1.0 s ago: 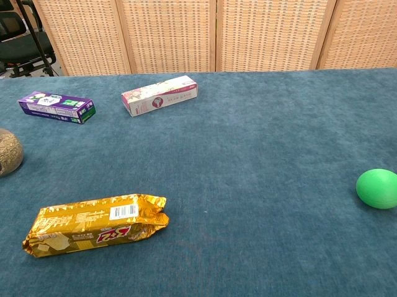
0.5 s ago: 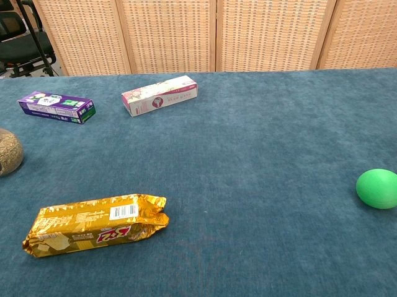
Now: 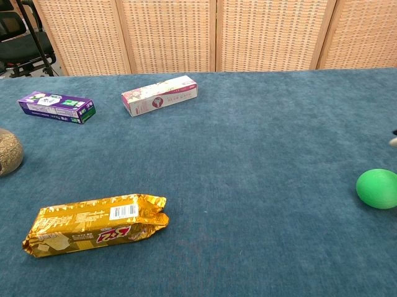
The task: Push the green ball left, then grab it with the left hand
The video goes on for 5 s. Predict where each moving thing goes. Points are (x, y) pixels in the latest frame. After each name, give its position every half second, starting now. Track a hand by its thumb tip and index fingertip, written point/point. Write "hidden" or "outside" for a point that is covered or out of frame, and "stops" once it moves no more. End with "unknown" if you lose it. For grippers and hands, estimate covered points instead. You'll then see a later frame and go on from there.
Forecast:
green ball: (378, 189) (378, 189) (369, 177) (278, 138) (204, 165) (179, 162) (155, 161) (141, 163) (140, 164) (140, 164) (128, 158)
left robot hand: outside outside outside outside outside outside outside (35, 146)/(79, 56) (98, 174)/(137, 105) (126, 183)/(159, 128) (126, 178)/(146, 147)
right robot hand: (396, 207)/(390, 143) (396, 217)/(351, 156) (367, 204)/(346, 163) (277, 167)/(256, 125) (205, 189)/(192, 153) (216, 157)/(182, 87) (301, 85)/(264, 1) outside outside outside outside

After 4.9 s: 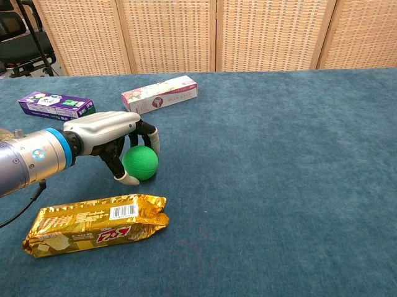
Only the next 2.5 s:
green ball: (140, 163) (80, 138) hidden hidden hidden hidden
left robot hand: (138, 183)/(157, 152) (77, 162)/(103, 125) outside outside outside outside

